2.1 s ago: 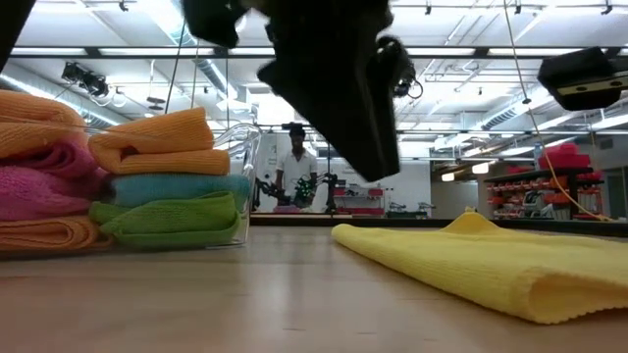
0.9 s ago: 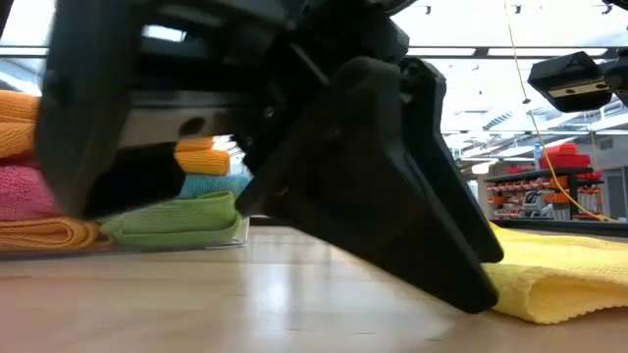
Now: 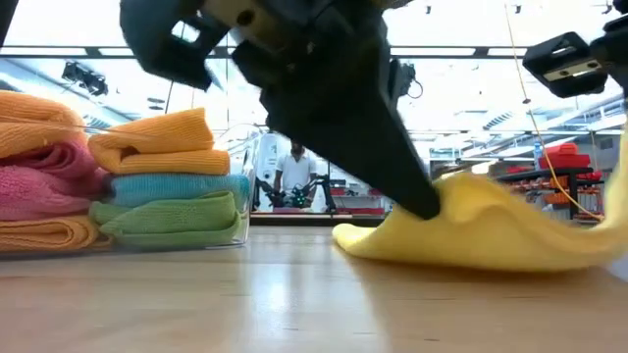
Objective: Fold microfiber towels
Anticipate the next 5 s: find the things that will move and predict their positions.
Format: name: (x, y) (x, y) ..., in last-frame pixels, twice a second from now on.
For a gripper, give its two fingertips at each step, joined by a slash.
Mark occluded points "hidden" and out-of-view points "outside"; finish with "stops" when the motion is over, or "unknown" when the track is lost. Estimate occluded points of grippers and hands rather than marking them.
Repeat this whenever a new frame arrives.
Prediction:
yellow microfiber towel: (505, 232) (500, 232) (498, 239) (495, 238) (487, 214) (471, 228) (476, 231) (477, 233) (473, 231) (469, 229) (465, 227)
robot's left gripper: (437, 206)/(436, 206) (384, 220)/(384, 220) (380, 169)/(376, 167) (385, 253)/(385, 257) (393, 229)/(393, 230) (384, 233)/(384, 234) (378, 244)/(378, 245) (384, 237)/(384, 239) (392, 251)/(392, 253) (392, 258)/(392, 260) (390, 262)/(390, 264)
robot's right gripper: outside (602, 191)/(599, 190) outside outside (542, 153)/(540, 154) (521, 215)/(519, 215) (530, 219)/(529, 218) (536, 218)/(535, 218) (531, 207)/(530, 207) (534, 234)/(532, 233) (526, 233)/(518, 229)

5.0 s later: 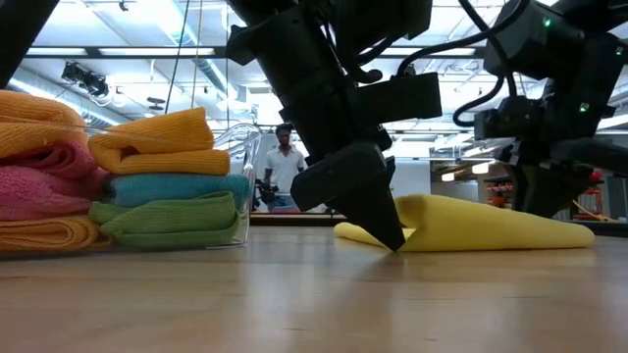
yellow microfiber towel: (465, 227) (450, 230) (446, 231) (446, 231) (444, 231) (443, 231) (438, 230) (422, 230) (405, 229) stops
robot's left gripper: (390, 262)/(390, 264) (370, 233)/(370, 234) (363, 204)/(362, 205) (370, 205)/(374, 208) (371, 223)/(378, 222) (375, 224)/(375, 224) (367, 208)/(367, 208) (337, 206)/(337, 206) (310, 230)/(311, 230) (318, 220)/(320, 224) (320, 203)/(320, 205)
robot's right gripper: (526, 233)/(518, 229) (521, 221)/(511, 216) (507, 219)/(496, 214) (507, 219)/(495, 214) (507, 219)/(495, 214) (504, 218)/(493, 213) (496, 187)/(486, 184) (453, 188)/(447, 184) (428, 210)/(424, 205) (428, 208)/(423, 204) (428, 201)/(424, 198)

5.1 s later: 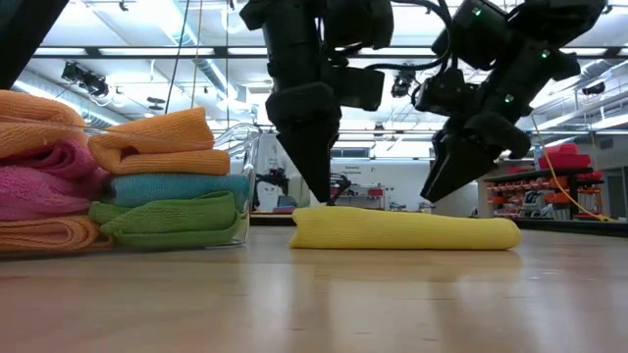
yellow microfiber towel: (404, 229) (404, 229) (404, 229) (404, 229) (404, 229) (404, 229) (422, 232) (468, 237) (478, 242) (475, 243) (471, 242)
robot's left gripper: (326, 198)/(325, 200) (350, 173)/(340, 175) (361, 163)/(341, 165) (364, 158)/(340, 163) (330, 172)/(285, 187) (353, 185)/(325, 201) (345, 173)/(326, 182) (430, 154)/(424, 160) (399, 244)/(388, 258) (387, 244)/(375, 255) (369, 213)/(355, 220)
robot's right gripper: (430, 200)/(424, 197) (426, 193)/(418, 189) (425, 192)/(416, 188) (444, 193)/(427, 186) (452, 191)/(432, 183) (428, 187)/(414, 182) (451, 244)/(433, 231) (537, 252)/(494, 244) (550, 154)/(498, 161) (584, 236)/(518, 227) (507, 188)/(481, 183)

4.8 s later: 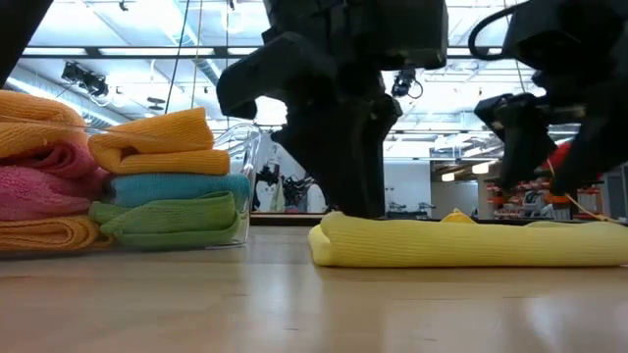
yellow microfiber towel: (471, 242) (471, 242) (471, 242) (475, 242) (478, 243) (479, 243) (479, 243) (467, 233) (452, 220) (437, 207) (440, 208)
robot's left gripper: (378, 214)/(363, 221) (351, 216)/(339, 222) (347, 202)/(336, 208) (344, 198)/(335, 203) (351, 185)/(354, 186) (352, 221)/(359, 216) (344, 243)/(346, 242) (350, 218)/(351, 217) (354, 159)/(354, 158) (351, 147)/(351, 146) (365, 154)/(365, 153)
robot's right gripper: (556, 197)/(505, 193) (476, 211)/(466, 204) (462, 226)/(456, 222) (459, 229)/(459, 229) (487, 224)/(487, 224) (492, 223)/(491, 223) (490, 222)/(490, 222) (487, 219)/(487, 219) (478, 178)/(477, 177) (468, 155)/(467, 155) (498, 168)/(497, 168)

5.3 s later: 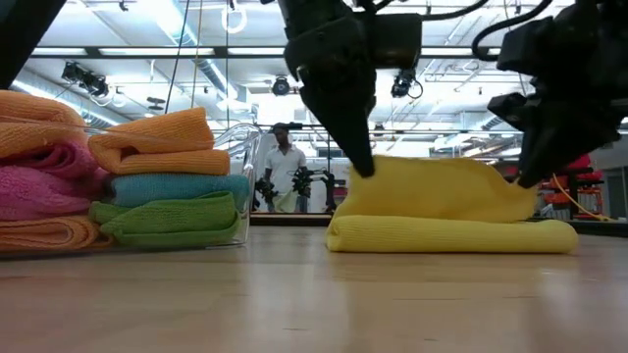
yellow microfiber towel: (446, 212) (451, 218) (446, 226) (438, 228) (434, 227) (432, 229) (430, 231) (428, 230) (426, 232) (420, 230) (415, 229)
robot's left gripper: (367, 172)/(367, 172) (362, 191)/(362, 191) (350, 208)/(350, 208) (346, 211)/(339, 211) (349, 186)/(342, 182) (367, 208)/(363, 208) (352, 209)/(346, 209) (351, 194)/(349, 192) (348, 226)/(345, 227) (384, 167)/(383, 163) (373, 180)/(371, 177)
robot's right gripper: (522, 184)/(520, 184) (540, 194)/(538, 194) (573, 217)/(556, 216) (588, 192)/(553, 194) (504, 173)/(481, 175) (527, 218)/(505, 216) (519, 201)/(496, 200) (511, 165)/(485, 171) (520, 254)/(493, 247) (514, 249)/(488, 233) (496, 226)/(473, 208)

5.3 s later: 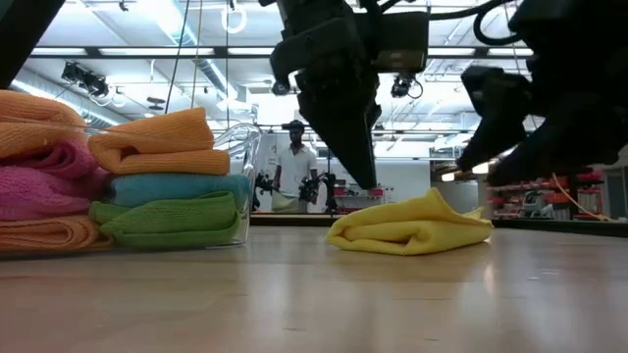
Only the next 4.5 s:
yellow microfiber towel: (411, 227) (413, 227) (442, 229) (463, 231) (466, 232) (470, 233) (473, 235) (474, 235) (471, 235) (469, 235)
robot's left gripper: (372, 187)/(369, 185) (345, 212)/(343, 215) (382, 235)/(381, 235) (419, 229)/(419, 229) (416, 231)/(416, 231) (412, 232)/(411, 232) (408, 232)/(407, 232) (409, 232)/(408, 232) (411, 231)/(410, 231) (424, 204)/(424, 203)
robot's right gripper: (486, 184)/(458, 170) (504, 200)/(472, 187) (522, 193)/(484, 180) (528, 193)/(486, 180) (493, 263)/(463, 236) (483, 224)/(458, 202) (485, 244)/(460, 226) (495, 246)/(468, 229) (489, 267)/(465, 250) (487, 260)/(486, 260)

